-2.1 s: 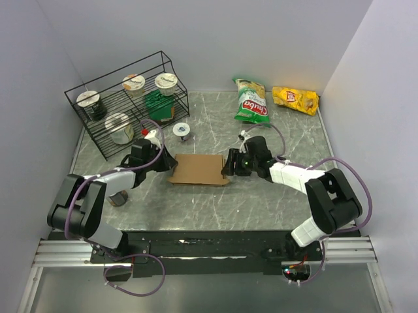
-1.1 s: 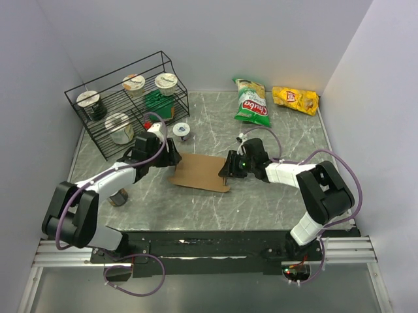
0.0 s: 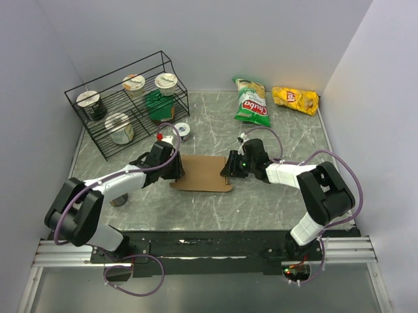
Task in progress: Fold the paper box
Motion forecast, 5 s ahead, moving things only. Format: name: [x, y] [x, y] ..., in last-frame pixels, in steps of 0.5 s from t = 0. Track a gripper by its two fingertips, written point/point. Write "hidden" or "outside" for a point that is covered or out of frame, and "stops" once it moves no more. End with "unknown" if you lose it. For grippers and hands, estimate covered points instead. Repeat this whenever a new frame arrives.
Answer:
robot's left gripper: [177, 173]/[184, 173] [172, 177]/[182, 176] [177, 175]/[180, 175] [173, 173]/[184, 172] [153, 154]/[171, 150] [150, 160]/[167, 155] [148, 158]/[166, 153] [144, 142]/[162, 140] [146, 144]/[163, 144] [149, 147]/[166, 146] [155, 145]/[171, 144]
robot's right gripper: [222, 173]/[227, 174] [222, 173]/[227, 174] [223, 172]/[230, 173] [218, 174]/[234, 165] [207, 195]/[216, 178] [209, 190]/[212, 180] [210, 182]/[210, 182] [205, 174]/[205, 174] [207, 172]/[207, 172] [205, 166]/[207, 161] [209, 164]/[218, 149]

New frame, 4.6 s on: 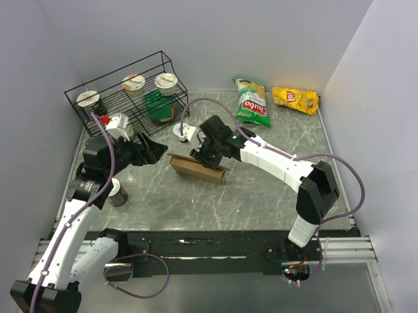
brown cardboard box: [199, 169] [201, 165] [204, 161] [210, 161] [210, 162] [210, 162] [208, 163] [208, 165] [207, 166] [206, 172] [205, 180]
robot's left gripper: [149, 147]/[166, 146] [156, 145]/[172, 144] [161, 142]/[177, 141] [162, 130]/[179, 131] [175, 146]/[192, 143] [177, 151]/[192, 148] [165, 152]/[179, 146] [171, 159]/[183, 154] [174, 152]/[184, 146] [180, 166]/[190, 160] [179, 182]/[189, 176]
robot's right gripper: [205, 166]/[207, 160] [211, 164]/[220, 149] [213, 158]/[224, 145] [215, 158]/[229, 148] [231, 160]/[246, 160] [227, 163]/[238, 165] [228, 163]/[232, 163] [230, 158]/[243, 160] [228, 152]/[239, 154] [219, 164]/[230, 166] [218, 172]/[229, 174]

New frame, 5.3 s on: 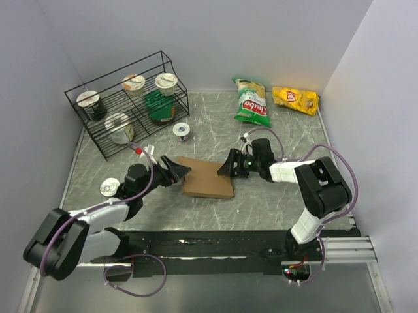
brown cardboard box: [206, 179] [204, 183] [205, 186] [205, 189] [206, 190] [207, 189] [208, 188] [209, 187] stops
robot's left gripper: [181, 172]/[191, 168] [188, 176]/[196, 173] [188, 170]/[194, 174] [195, 176]/[198, 182] [195, 178]/[197, 184] [195, 178]/[197, 185] [188, 170]/[197, 186] [170, 158]/[183, 170] [173, 150]/[184, 159] [183, 153]/[190, 161] [187, 156]/[190, 160]
robot's right gripper: [218, 173]/[228, 175] [216, 177]/[225, 180] [228, 171]/[240, 170] [225, 167]/[231, 155] [220, 177]/[222, 169] [219, 180]/[219, 178] [219, 178]/[219, 178] [216, 173]/[216, 173] stops

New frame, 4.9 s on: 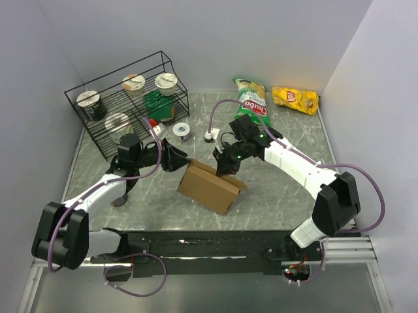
brown cardboard box: [211, 186] [212, 187] [212, 187] [213, 188] [213, 187] [212, 185] [212, 187] [215, 189] [218, 190] stops
robot's left gripper: [187, 155]/[190, 160] [189, 156]/[191, 160] [190, 159]/[191, 160] [193, 162]/[193, 162] [193, 160]/[193, 160] [188, 163]/[188, 163] [186, 169]/[186, 169] [189, 175]/[189, 175] [189, 179]/[189, 179] stops
robot's right gripper: [217, 174]/[217, 174] [217, 175]/[217, 175] [218, 175]/[218, 175] [219, 175]/[219, 175] [219, 171]/[219, 171] [217, 170]/[217, 170] [216, 168]/[216, 168] [219, 174]/[223, 167] [239, 158]/[250, 150] [244, 169]/[250, 163] [246, 171]/[252, 164]

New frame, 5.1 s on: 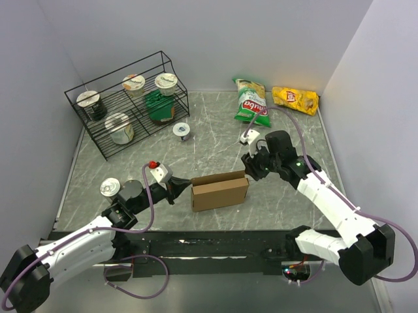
robot's right gripper: [246, 171]/[251, 165] [247, 171]/[248, 169] [246, 172]/[246, 172] [244, 174]/[244, 174] [243, 175]/[243, 175] [243, 173]/[243, 173] [244, 176]/[244, 176] [243, 178]/[243, 178] [246, 181]/[246, 181] stops

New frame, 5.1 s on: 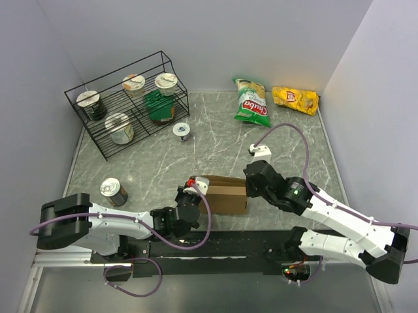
brown cardboard box: [221, 195] [222, 197] [221, 204] [217, 208] [209, 209] [208, 209] [208, 209] [208, 209] [208, 209] [209, 209] [212, 205]
robot's left gripper: [192, 180]/[192, 180] [193, 180]/[193, 180] [195, 183]/[195, 183] [191, 183]/[206, 188] [179, 183]/[196, 191] [173, 183]/[188, 188] [175, 188]/[187, 192] [175, 190]/[184, 193] [177, 191]/[182, 193] [181, 192]/[181, 192] [183, 192]/[183, 192]
robot's right gripper: [246, 183]/[246, 183] [246, 189]/[246, 189] [247, 197]/[247, 197] [245, 202]/[245, 202] [239, 200]/[239, 200] [239, 198]/[239, 198] [239, 198]/[239, 198] [239, 198]/[239, 198] [238, 198]/[238, 198] [239, 198]/[239, 198] [241, 194]/[241, 194]

